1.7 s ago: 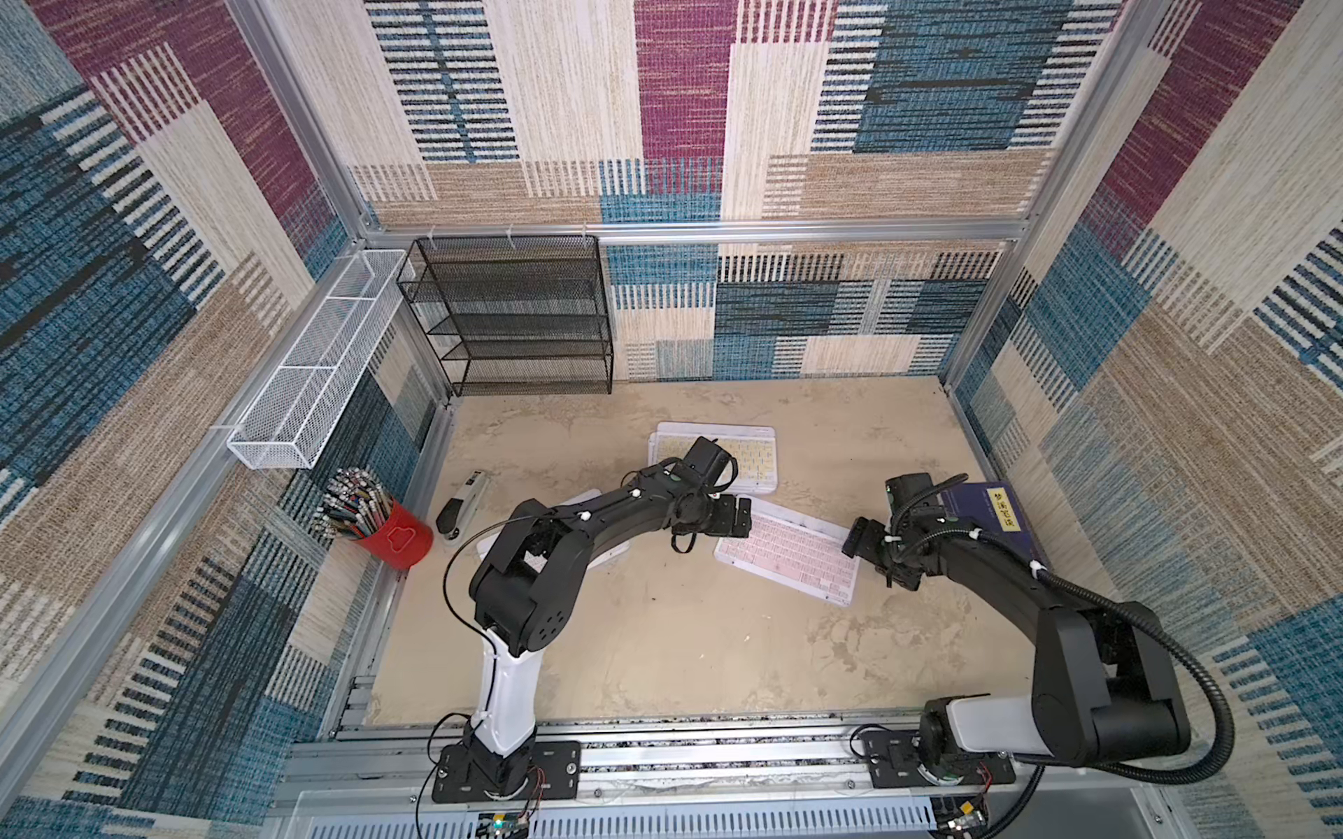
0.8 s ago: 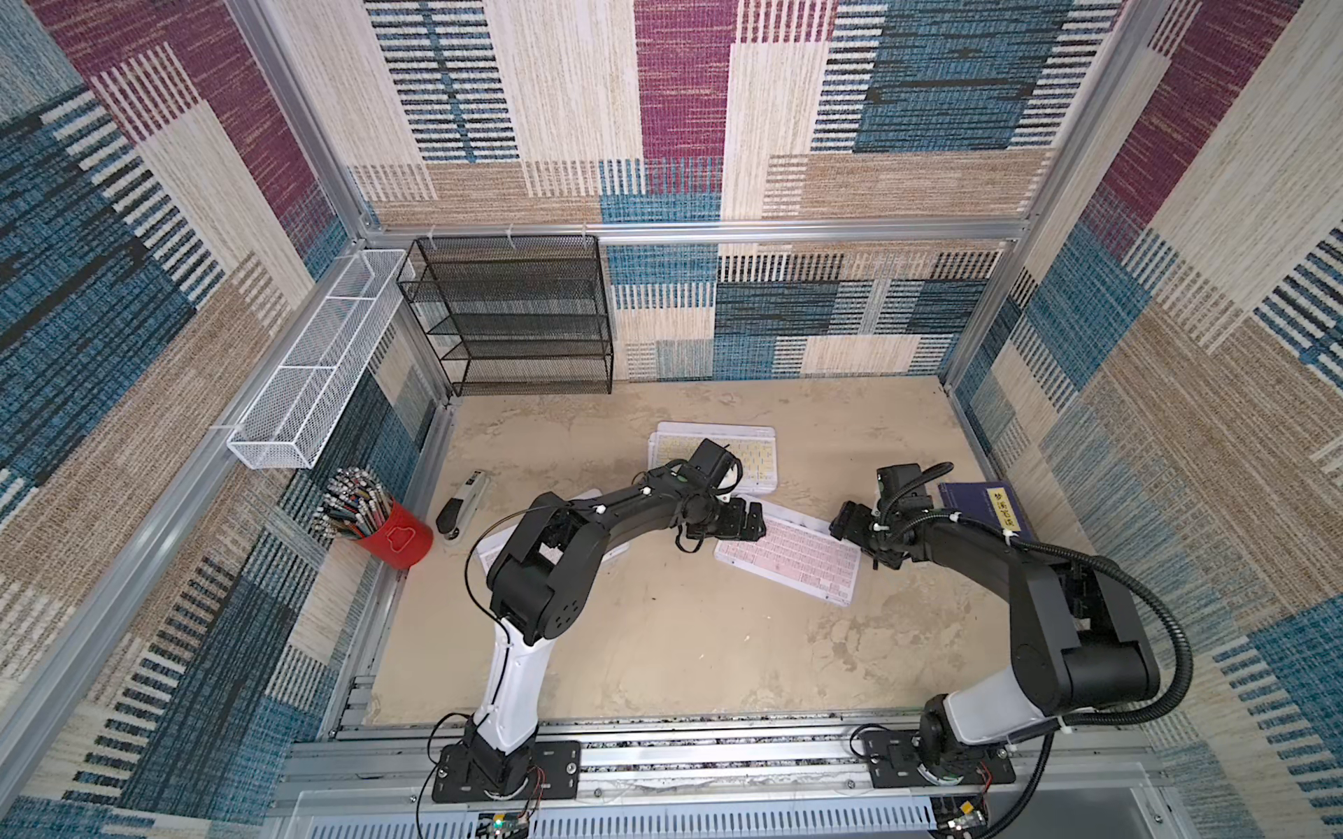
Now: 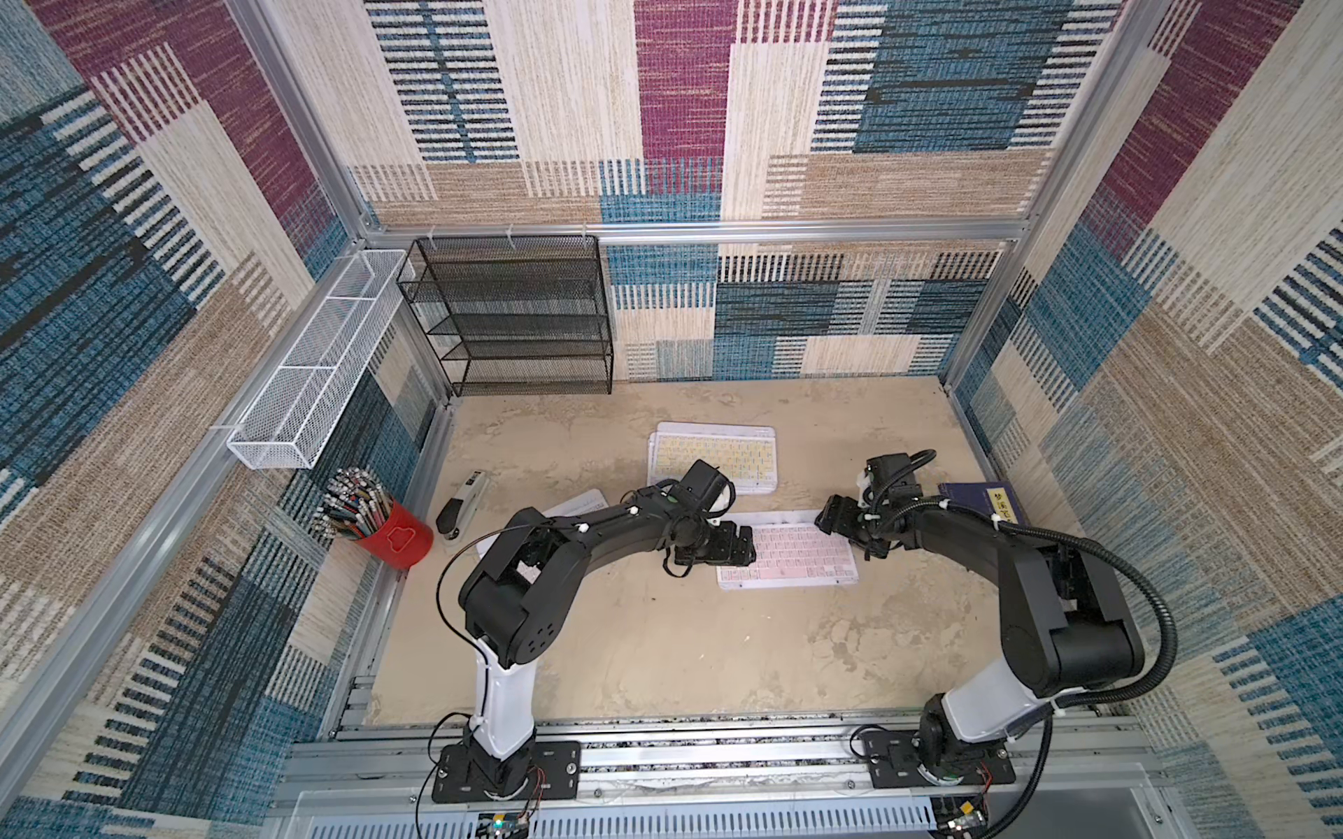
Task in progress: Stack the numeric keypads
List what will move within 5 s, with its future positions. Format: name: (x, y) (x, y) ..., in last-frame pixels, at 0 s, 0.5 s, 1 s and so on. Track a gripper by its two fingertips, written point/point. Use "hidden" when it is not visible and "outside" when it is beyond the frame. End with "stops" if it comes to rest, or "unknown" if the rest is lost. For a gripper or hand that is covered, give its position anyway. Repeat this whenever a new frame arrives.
pink keypad: (787, 550) (787, 550) (787, 550) (784, 551) (776, 555) (768, 556) stops
robot's left gripper: (709, 556)/(753, 557) (703, 546)/(749, 547) (714, 550)/(761, 552) (715, 550)/(763, 550) (704, 552)/(753, 550) (693, 558)/(743, 555) (681, 564)/(731, 561) (691, 561)/(741, 557) stops
robot's right gripper: (818, 521)/(853, 537) (824, 529)/(861, 544) (815, 529)/(852, 541) (811, 531)/(847, 542) (804, 541)/(839, 551) (797, 540)/(831, 550) (795, 539)/(828, 549) (793, 540)/(826, 550) stops

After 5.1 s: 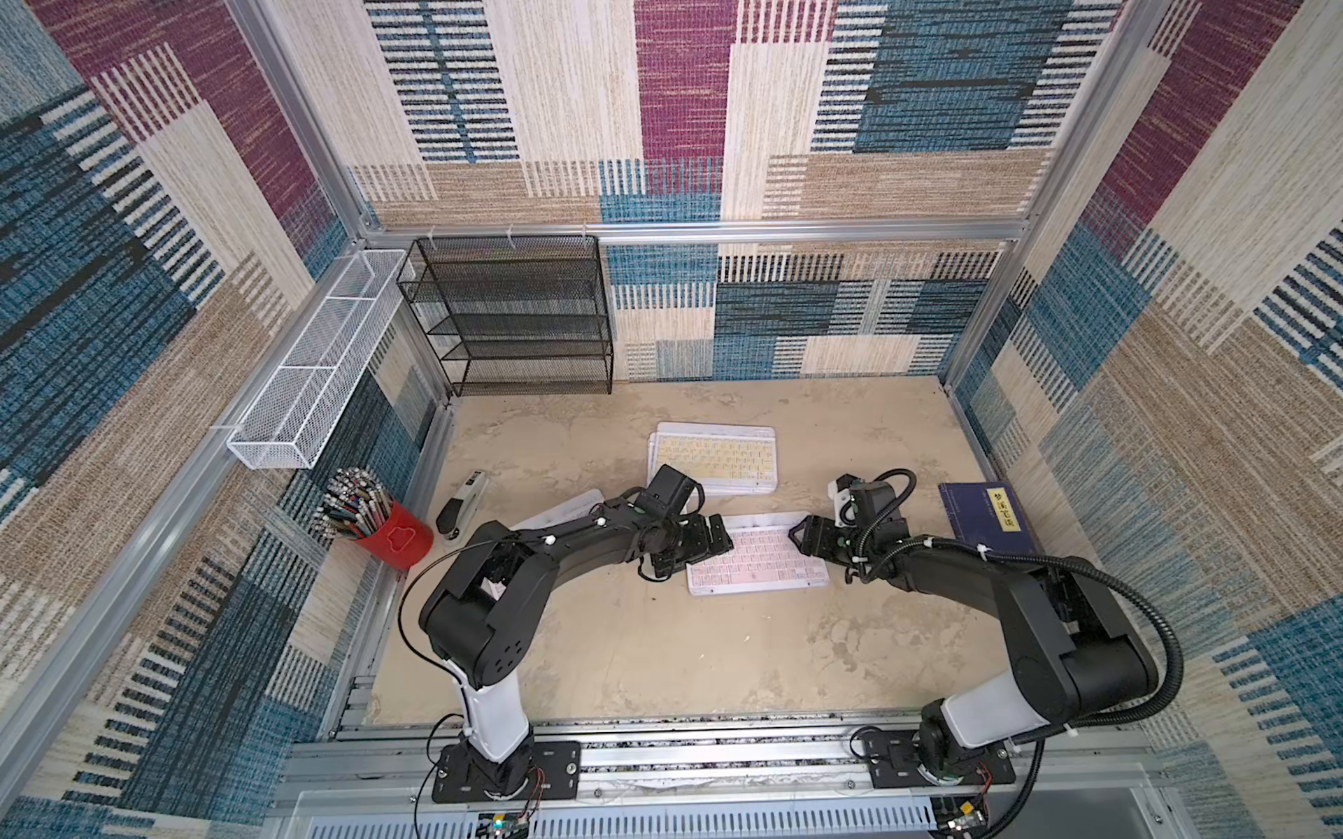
pink keypad: (758, 554) (761, 558) (763, 559) (765, 558) (768, 563) (770, 568) (756, 568) (740, 577) (734, 583) (762, 557) (807, 513)
robot's left gripper: (692, 563)/(735, 545) (696, 574)/(735, 552) (699, 575)/(736, 552) (701, 573)/(730, 555) (705, 578)/(732, 561) (709, 586)/(735, 570) (696, 576)/(728, 562) (670, 605)/(705, 589) (671, 608)/(706, 588) (675, 593)/(713, 576) (775, 434)/(797, 428)
robot's right gripper: (788, 540)/(817, 549) (789, 539)/(817, 548) (790, 538)/(817, 546) (791, 538)/(818, 546) (792, 538)/(818, 547) (793, 538)/(818, 548) (788, 539)/(811, 550) (776, 551)/(795, 563) (776, 549)/(794, 561) (776, 547)/(795, 560) (760, 559)/(773, 572)

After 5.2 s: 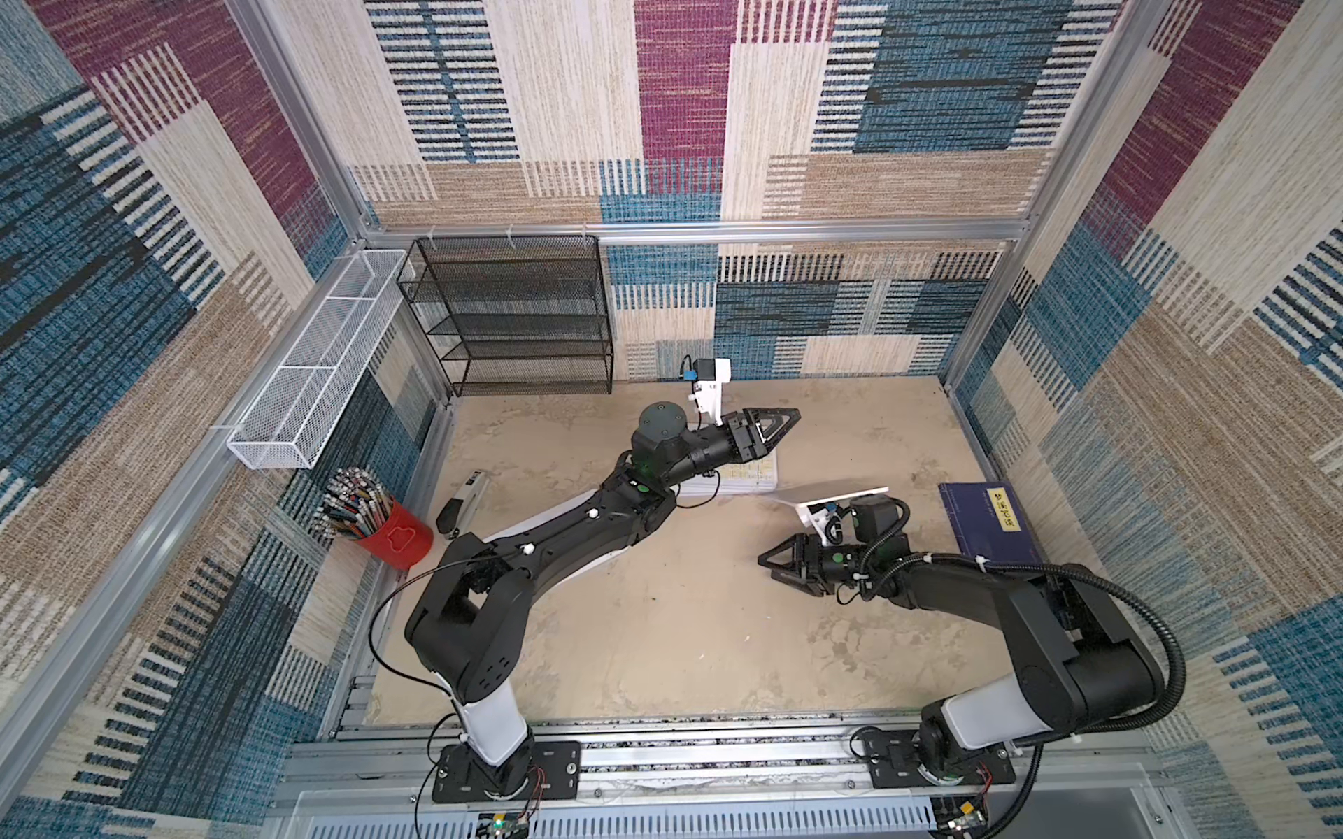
pink keypad: (825, 495) (831, 480) (831, 480) (831, 480) (831, 470) (797, 466) (740, 467) (696, 469) (702, 477) (715, 469) (712, 463)
robot's left gripper: (782, 416)/(798, 413) (765, 444)/(788, 440) (784, 477)/(824, 502) (801, 484)/(835, 519) (820, 493)/(831, 506) (825, 476)/(828, 479) (742, 462)/(745, 463) (654, 488)/(657, 487) (659, 492)/(661, 490) (676, 484)/(677, 483) (642, 497)/(663, 481)
robot's right gripper: (760, 559)/(772, 572) (760, 557)/(774, 571) (759, 560)/(774, 573) (758, 561)/(773, 575) (759, 560)/(773, 574) (758, 561)/(772, 574) (763, 569)/(777, 582) (780, 539)/(789, 555) (781, 499)/(781, 512) (769, 496)/(768, 504) (774, 479)/(774, 480)

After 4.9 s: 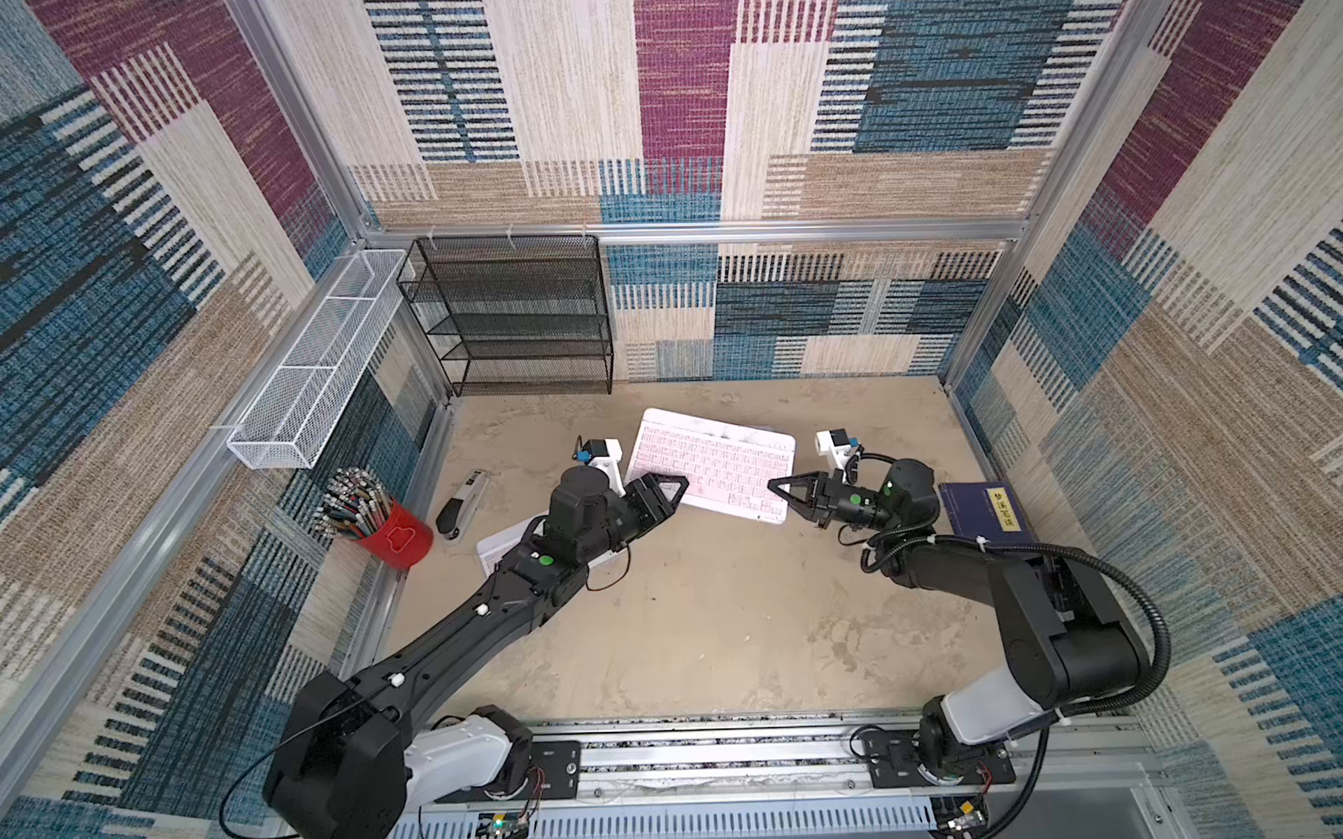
pink keypad: (711, 464) (716, 461) (709, 436) (711, 440) stops
robot's left gripper: (664, 493)/(683, 478) (619, 488)/(637, 473) (646, 435)/(655, 424) (638, 428)/(652, 416) (633, 439)/(648, 427) (633, 441)/(648, 429) (632, 445)/(648, 433) (630, 446)/(648, 433) (553, 494)/(588, 470) (480, 578)/(517, 544) (470, 588)/(503, 553)
robot's right gripper: (771, 483)/(771, 484) (773, 472)/(773, 474) (763, 445)/(762, 447) (763, 439)/(763, 441) (760, 442)/(760, 444) (760, 448)/(762, 456) (760, 440)/(769, 453) (766, 442)/(783, 455) (725, 424)/(753, 428) (627, 461)/(659, 455) (594, 487)/(625, 480)

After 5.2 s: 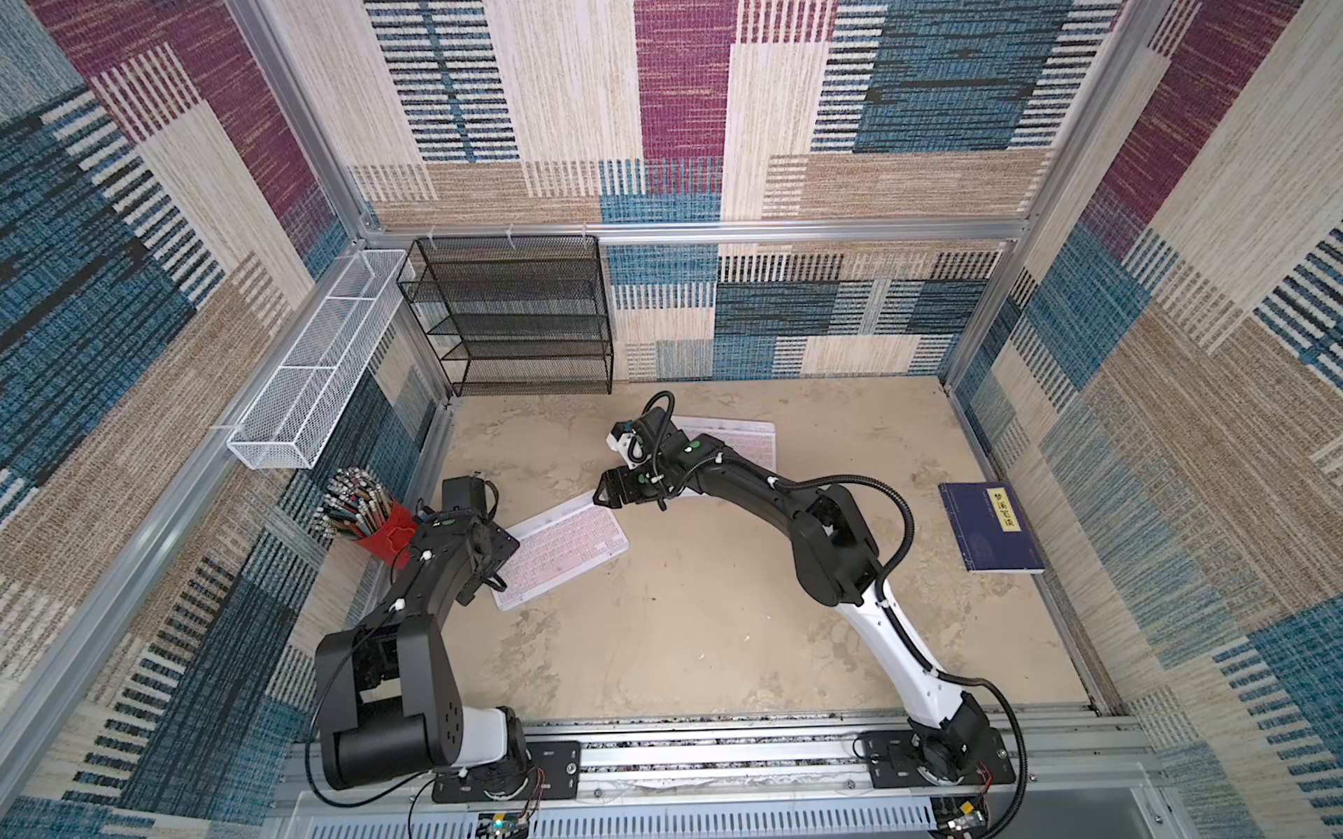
pink keypad: (552, 545) (552, 545) (552, 545) (555, 551) (559, 556) (568, 556) (588, 559) (606, 564) stops
robot's left gripper: (467, 585)/(499, 550) (478, 579)/(509, 547) (482, 572)/(512, 542) (485, 565)/(514, 536) (490, 557)/(517, 531) (500, 549)/(523, 526) (524, 554)/(545, 532) (528, 586)/(550, 562) (529, 575)/(549, 553) (532, 569)/(546, 554) (544, 560)/(554, 549)
robot's right gripper: (595, 498)/(624, 492) (598, 510)/(627, 506) (596, 518)/(625, 515) (591, 523)/(618, 523) (610, 530)/(628, 541) (607, 515)/(623, 529) (650, 526)/(682, 533) (662, 547)/(694, 555) (652, 548)/(680, 555) (653, 547)/(673, 557) (645, 550)/(663, 562)

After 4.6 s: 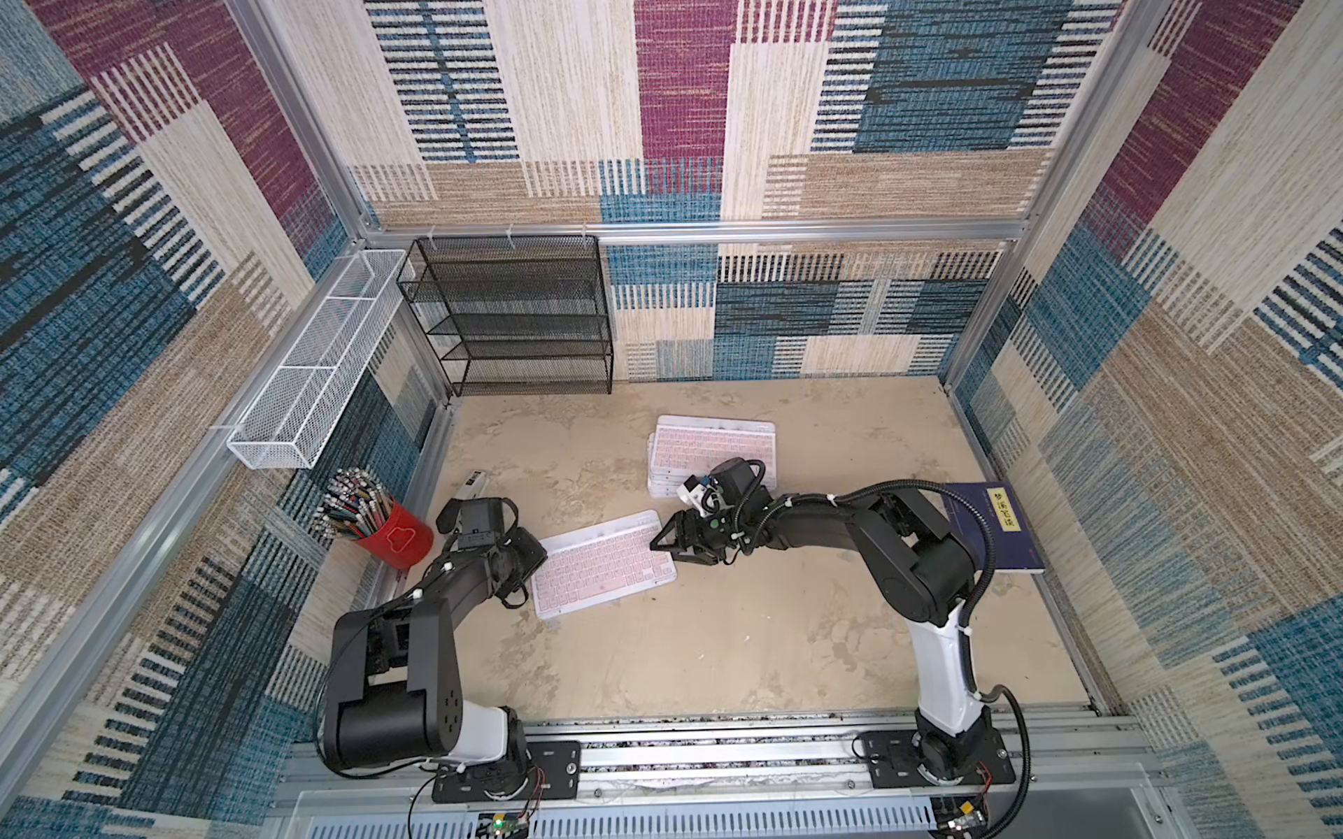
pink keypad: (600, 564) (611, 559) (621, 555) (639, 536) (667, 496) (696, 456) (707, 438) (708, 439) stops
robot's left gripper: (530, 568)/(544, 554) (549, 559)/(558, 549) (553, 556)/(563, 545) (542, 534)/(560, 514) (557, 513)/(576, 496) (566, 519)/(584, 501) stops
robot's right gripper: (650, 547)/(670, 558) (643, 548)/(660, 560) (662, 552)/(672, 559) (687, 518)/(688, 520) (740, 436)/(741, 438) (748, 441)/(749, 443) (751, 440)/(752, 442) (748, 449)/(750, 450) (749, 447)/(751, 449) (756, 449)/(768, 460) (772, 448)/(788, 459)

